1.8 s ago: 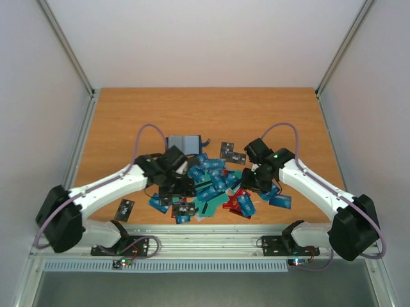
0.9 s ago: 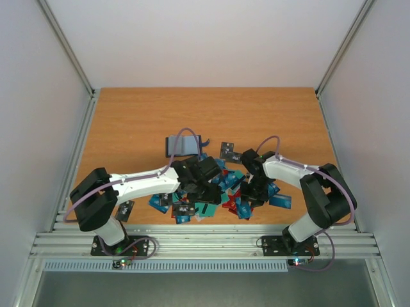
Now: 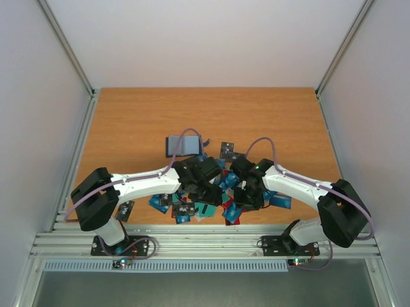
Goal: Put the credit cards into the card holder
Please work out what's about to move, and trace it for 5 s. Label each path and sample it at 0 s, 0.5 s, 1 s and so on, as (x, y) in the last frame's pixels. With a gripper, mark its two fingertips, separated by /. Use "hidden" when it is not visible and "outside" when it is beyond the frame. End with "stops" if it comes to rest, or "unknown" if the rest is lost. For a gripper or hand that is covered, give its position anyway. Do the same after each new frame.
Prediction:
blue credit card: (233, 213) (233, 213) (234, 212) (233, 215) (232, 217) (230, 216) (225, 213) (223, 211) (225, 211) (228, 211) (233, 215)
red credit card with black stripe: (232, 216) (232, 216) (232, 216) (232, 217) (232, 218) (229, 218) (225, 216) (222, 214) (223, 214) (224, 214) hidden
robot's left gripper: (209, 202)/(222, 205) (229, 206)/(239, 210) (237, 199)/(247, 204) (239, 202)/(247, 206) (239, 204)/(248, 208) (239, 206)/(248, 209) (236, 203)/(245, 206) (228, 200)/(238, 203) (210, 211)/(220, 215) (217, 215)/(227, 219) (224, 224)/(234, 228)
robot's right gripper: (236, 212)/(244, 210) (241, 220)/(249, 220) (240, 226)/(249, 228) (235, 227)/(244, 230) (233, 226)/(240, 228) (233, 226)/(237, 227) (229, 222)/(230, 223) (228, 223)/(232, 224) (236, 228)/(243, 230) stops

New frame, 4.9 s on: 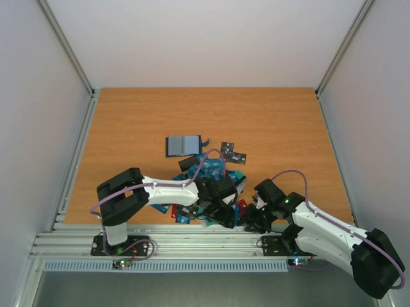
blue credit card: (233, 215) (231, 216) (231, 216) (234, 216) (235, 216) (235, 216) (236, 218) (236, 220) (236, 217) (233, 196) (227, 165)
robot's left gripper: (224, 224)/(234, 229) (225, 209)/(235, 213) (225, 213)/(235, 218) (228, 218)/(238, 222) (230, 215)/(240, 219) (235, 199)/(244, 203) (234, 205)/(243, 209) (235, 209)/(244, 213) (237, 207)/(246, 211) (233, 194)/(245, 198) (194, 143)/(217, 147)
robot's right gripper: (238, 228)/(245, 229) (235, 225)/(241, 227) (236, 224)/(244, 226) (237, 227)/(245, 228) (236, 226)/(243, 227) (234, 225)/(242, 227) (234, 226)/(242, 227) (235, 227)/(240, 228) (237, 225)/(238, 225) (235, 215)/(235, 215) (229, 178)/(229, 178)

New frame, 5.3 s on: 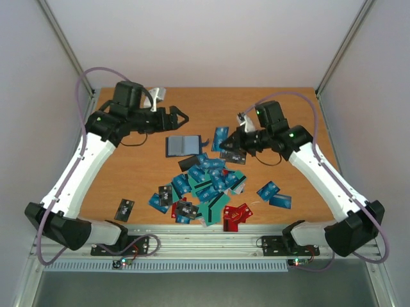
blue credit card: (220, 139) (208, 114) (196, 92) (194, 92) (191, 94) (189, 97) (180, 113) (177, 128) (177, 135) (177, 141) (179, 140)
robot's left gripper: (171, 123)/(189, 120) (180, 107)/(186, 100) (187, 99)/(188, 94) (185, 97)/(187, 93) (187, 94)/(187, 93) (188, 92)/(188, 92) (178, 109)/(178, 109) (176, 124)/(176, 124) (177, 131)/(177, 131) (176, 138)/(176, 138) (179, 136)/(179, 136)
robot's right gripper: (220, 148)/(220, 148) (205, 107)/(205, 107) (197, 100)/(197, 100) (197, 102)/(197, 102) (195, 104)/(195, 104) (192, 105)/(192, 105) (197, 124)/(202, 125) (190, 139)/(194, 140) (190, 139)/(193, 139) (192, 144)/(194, 144) (196, 145)/(197, 145)

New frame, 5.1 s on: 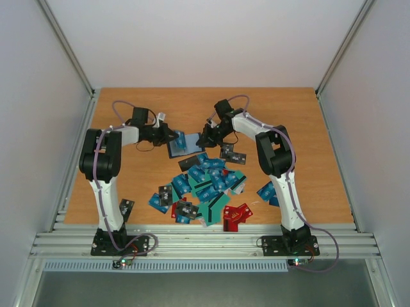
blue credit card: (179, 140) (180, 140) (180, 140) (180, 139) (181, 139) (182, 141) (181, 144) (182, 145) (185, 144) (188, 142) (188, 143)
robot's left gripper: (179, 136)/(179, 136) (180, 134)/(180, 134) (179, 138)/(179, 138) (178, 136)/(178, 136) (179, 136)/(179, 136) (181, 137)/(181, 137) (181, 141)/(181, 141) (182, 141)/(182, 141) (184, 140)/(184, 140) (187, 139)/(187, 139) (189, 140)/(189, 139)

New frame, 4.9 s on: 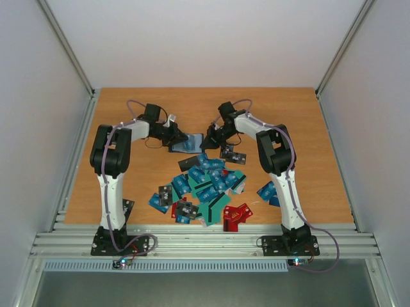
blue credit card: (188, 143) (186, 146) (181, 145) (176, 146) (169, 147) (167, 147) (165, 148) (165, 148) (165, 148) (166, 148) (171, 147)
open dark blue card holder: (186, 143) (186, 145) (181, 146) (176, 147) (170, 148) stops
robot's left gripper: (189, 139)/(189, 139) (189, 143)/(192, 141) (182, 143)/(192, 138) (178, 146)/(193, 137) (171, 146)/(185, 136) (160, 147)/(174, 136) (156, 146)/(168, 138) (158, 147)/(167, 143) (159, 149)/(168, 145) (162, 147)/(171, 144) (168, 147)/(177, 143)
robot's right gripper: (200, 148)/(201, 148) (199, 146)/(201, 147) (198, 143)/(199, 144) (197, 143)/(199, 144) (197, 142)/(199, 143) (198, 144)/(199, 144) (186, 141)/(187, 141) (178, 145)/(180, 145) (179, 147)/(181, 147) (179, 150)/(181, 150) (180, 151)/(182, 151)

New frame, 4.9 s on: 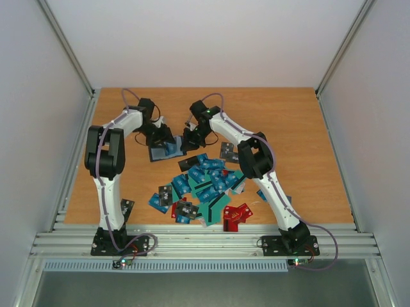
blue credit card: (170, 147) (176, 146) (179, 146) stops
robot's left gripper: (168, 147)/(176, 143) (173, 144)/(181, 139) (170, 143)/(178, 138) (171, 144)/(176, 141) (174, 146)/(175, 145) (174, 149)/(175, 149) (175, 149)/(175, 149) (175, 149)/(175, 149) (176, 149)/(176, 149) (175, 147)/(175, 147) (158, 143)/(158, 143)
robot's right gripper: (180, 151)/(182, 151) (183, 150)/(185, 150) (186, 143)/(190, 144) (180, 139)/(184, 140) (180, 143)/(184, 144) (180, 144)/(184, 145) (181, 145)/(185, 146) (182, 147)/(186, 148) (178, 146)/(182, 146) (176, 145)/(180, 145) (167, 147)/(171, 147)

